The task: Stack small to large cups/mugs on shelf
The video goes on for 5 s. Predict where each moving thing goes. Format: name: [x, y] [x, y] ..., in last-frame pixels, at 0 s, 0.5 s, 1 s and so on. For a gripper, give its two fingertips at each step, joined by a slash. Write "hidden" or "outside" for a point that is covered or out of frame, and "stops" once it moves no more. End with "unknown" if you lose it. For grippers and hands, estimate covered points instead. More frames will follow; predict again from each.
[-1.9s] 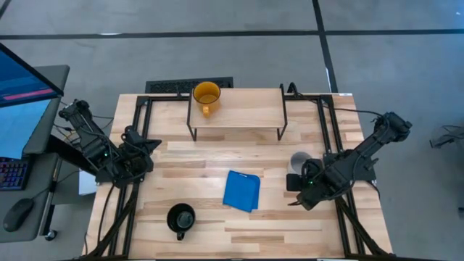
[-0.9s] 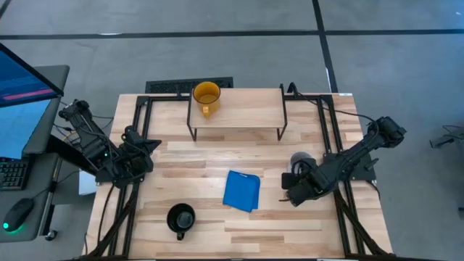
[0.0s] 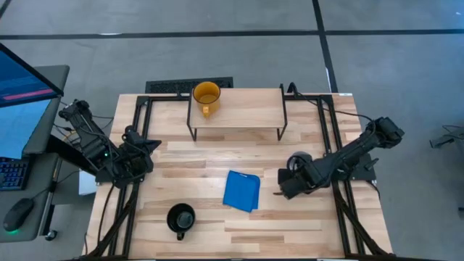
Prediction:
light gray mug: [299, 165] [299, 165] [299, 165] [299, 165] [299, 164] [298, 163] [297, 163] [287, 153] [271, 137] [257, 117] [241, 103]
robot's right gripper: [295, 178]/[301, 179] [295, 179]/[301, 180] [294, 180]/[300, 181] [294, 180]/[300, 181] [294, 180]/[300, 181] [296, 180]/[299, 181] [295, 180]/[298, 180] [288, 171]/[292, 170] [275, 150]/[278, 150] [262, 131]/[265, 131] [246, 114]/[249, 114]

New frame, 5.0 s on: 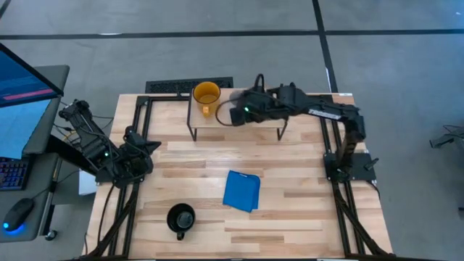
light gray mug: [241, 103] [238, 101] [234, 100] stops
robot's right gripper: [246, 114]/[249, 114] [244, 113]/[247, 112] [238, 113]/[241, 112] [234, 113]/[237, 113] stops

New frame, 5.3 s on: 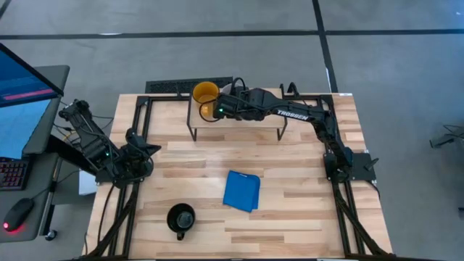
robot's right gripper: [231, 110]/[236, 110] [231, 110]/[236, 110] [233, 111]/[238, 111] [232, 110]/[236, 111] [231, 110]/[238, 111] [230, 110]/[239, 111] [231, 111]/[240, 112] [232, 115]/[241, 115] [228, 114]/[237, 114] [231, 119]/[240, 118] [229, 142]/[237, 138]

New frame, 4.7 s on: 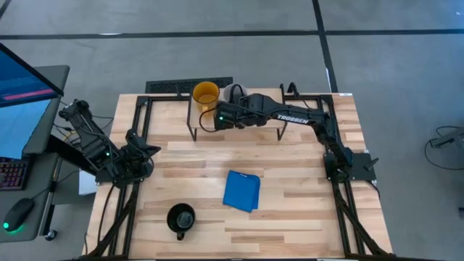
robot's left gripper: [161, 148]/[161, 148] [161, 150]/[161, 150] [173, 171]/[173, 171] [170, 205]/[170, 205] [168, 222]/[168, 222] [177, 229]/[177, 229] [180, 234]/[180, 234] [188, 222]/[188, 222] [197, 212]/[197, 212] [200, 206]/[200, 206] [201, 205]/[201, 205]
robot's right gripper: [230, 122]/[239, 121] [228, 157]/[236, 151] [237, 171]/[244, 163] [243, 176]/[249, 168] [245, 181]/[250, 172] [251, 198]/[256, 188] [276, 187]/[282, 177] [288, 176]/[292, 167] [295, 170]/[296, 160] [297, 167]/[297, 157] [301, 158]/[300, 150]

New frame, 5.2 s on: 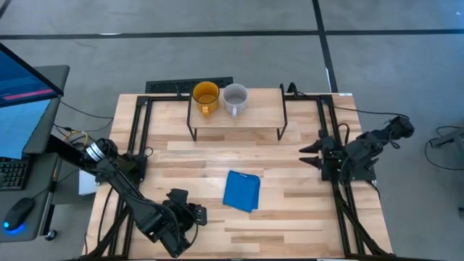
robot's left gripper: [200, 205]/[200, 205] [201, 205]/[201, 205] [201, 205]/[201, 205] [197, 210]/[197, 210] [196, 210]/[198, 210] [197, 220]/[204, 222] [190, 223]/[197, 225] [176, 247]/[185, 248] [181, 248]/[190, 250] [180, 254]/[189, 257] [182, 251]/[189, 256]
robot's right gripper: [299, 159]/[299, 151] [295, 173]/[293, 165] [294, 169]/[293, 161] [293, 163]/[293, 155] stops

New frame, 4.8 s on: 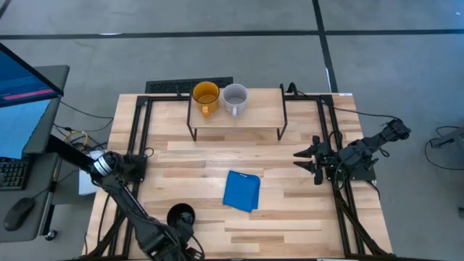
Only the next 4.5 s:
black mug: [181, 220] [181, 220] [181, 220] [181, 220] [181, 220] [181, 220] [183, 220] [195, 218] [215, 203] [230, 182]
blue folded cloth: [241, 191] [241, 191] [241, 191] [241, 191] [241, 191] [241, 191] [241, 191] [241, 191] [245, 189] [260, 178]
robot's left gripper: [183, 255]/[191, 259] [175, 232]/[182, 238] [179, 200]/[183, 209] [176, 201]/[179, 210] [176, 199]/[179, 208] [173, 201]/[175, 209] [182, 204]/[183, 208] [190, 203]/[190, 204] [206, 193]/[206, 193] [224, 170]/[224, 170]

